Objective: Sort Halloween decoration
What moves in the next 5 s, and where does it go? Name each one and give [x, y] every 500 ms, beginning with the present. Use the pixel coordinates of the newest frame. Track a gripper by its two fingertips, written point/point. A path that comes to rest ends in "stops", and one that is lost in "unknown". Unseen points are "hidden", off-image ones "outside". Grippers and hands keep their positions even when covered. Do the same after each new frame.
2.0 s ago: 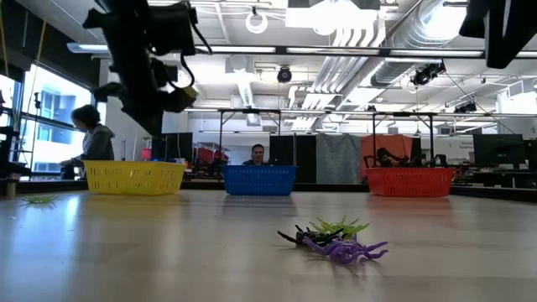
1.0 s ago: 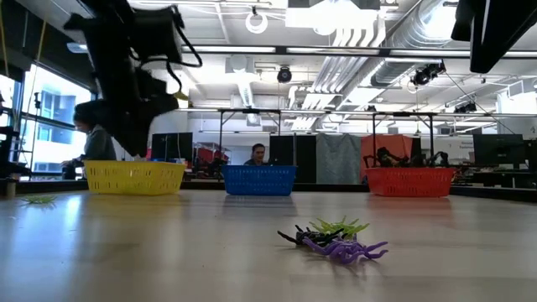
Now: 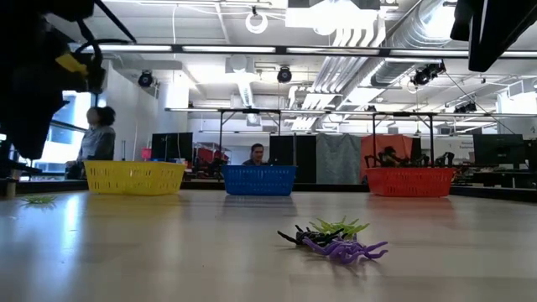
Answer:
green toy spider: [39, 200] [40, 200] [42, 200] [45, 199] [54, 192] [86, 149] [121, 135] [136, 143] hidden hidden hidden
robot's left gripper: [32, 154]/[38, 155] [42, 162]/[50, 165] [27, 205]/[37, 208] [28, 208]/[33, 209] [39, 202]/[39, 202] [76, 148]/[77, 148] [125, 135]/[125, 135] [139, 142]/[139, 142] [136, 146]/[143, 147] [85, 131]/[93, 126] outside

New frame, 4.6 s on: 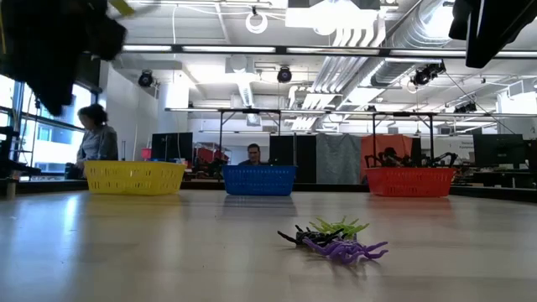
robot's left gripper: [66, 116]/[74, 109] outside outside outside outside outside outside outside outside [70, 84]/[71, 85] [120, 122]/[120, 122]
robot's right gripper: [493, 39]/[480, 64] [491, 36]/[478, 61] [491, 35]/[478, 61] [490, 35]/[478, 60] [490, 34]/[477, 60] [489, 33]/[477, 60] [488, 32]/[476, 58] stops

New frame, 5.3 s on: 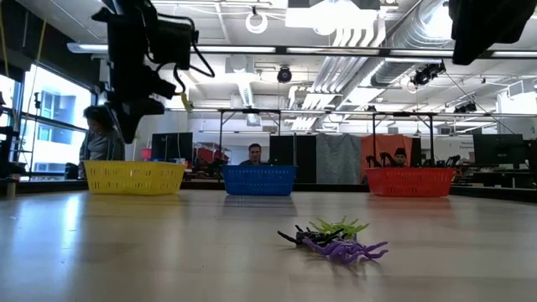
robot's left gripper: [130, 139]/[130, 139] [137, 144]/[139, 146] [138, 147]/[144, 150] [125, 99]/[133, 95] outside outside outside outside outside outside outside
robot's right gripper: [465, 37]/[462, 61] [460, 49]/[458, 70] [479, 55]/[469, 75] stops

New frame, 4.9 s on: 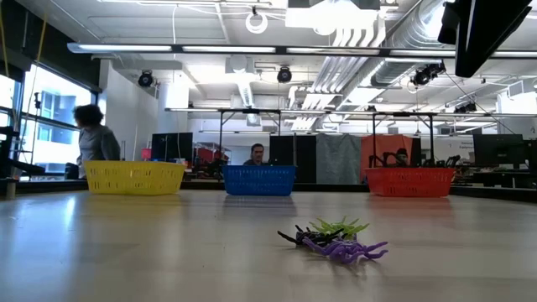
robot's left gripper: outside outside outside outside outside outside outside [215, 1]/[215, 1] outside outside outside
robot's right gripper: [479, 54]/[468, 74] [479, 54]/[468, 74] [479, 54]/[468, 74] [479, 54]/[468, 74] [479, 54]/[468, 74] [480, 54]/[468, 74] [479, 54]/[468, 74] [481, 58]/[458, 74] outside/[385, 15] outside outside

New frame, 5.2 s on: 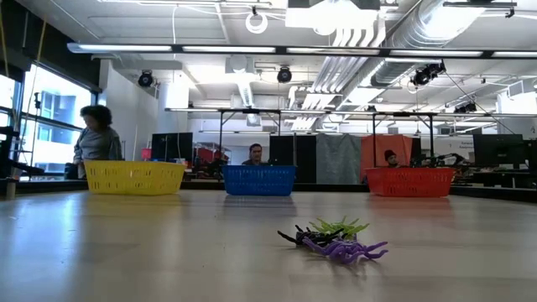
black toy spider: hidden hidden hidden hidden hidden hidden hidden [438, 125] [414, 158] hidden hidden
robot's right gripper: outside outside outside outside outside outside [382, 59]/[382, 59] [439, 118]/[439, 118] [407, 158]/[407, 158] [403, 165]/[406, 166] [391, 154]/[401, 158]

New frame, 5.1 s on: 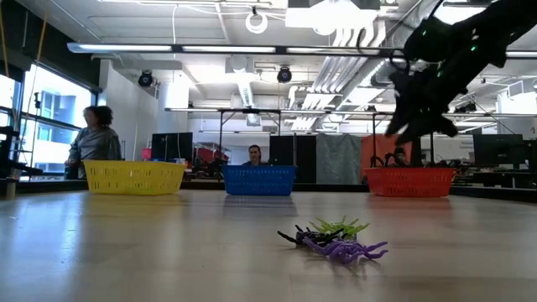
green toy spider: [339, 228] [339, 228] [339, 228] [339, 228] [339, 228] [339, 228] [339, 226] [340, 225] [303, 145] hidden hidden
robot's left gripper: outside [255, 40]/[260, 21] outside outside outside outside outside outside [109, 5]/outside [210, 15]/[213, 1] outside
robot's right gripper: [385, 139]/[394, 147] [410, 62]/[412, 84] [467, 15]/[450, 66] [414, 63]/[388, 93] [366, 173]/[352, 174] [352, 174]/[339, 174] [342, 226]/[330, 215] [347, 235]/[341, 231] [332, 197]/[332, 197] [273, 17]/[273, 17] outside

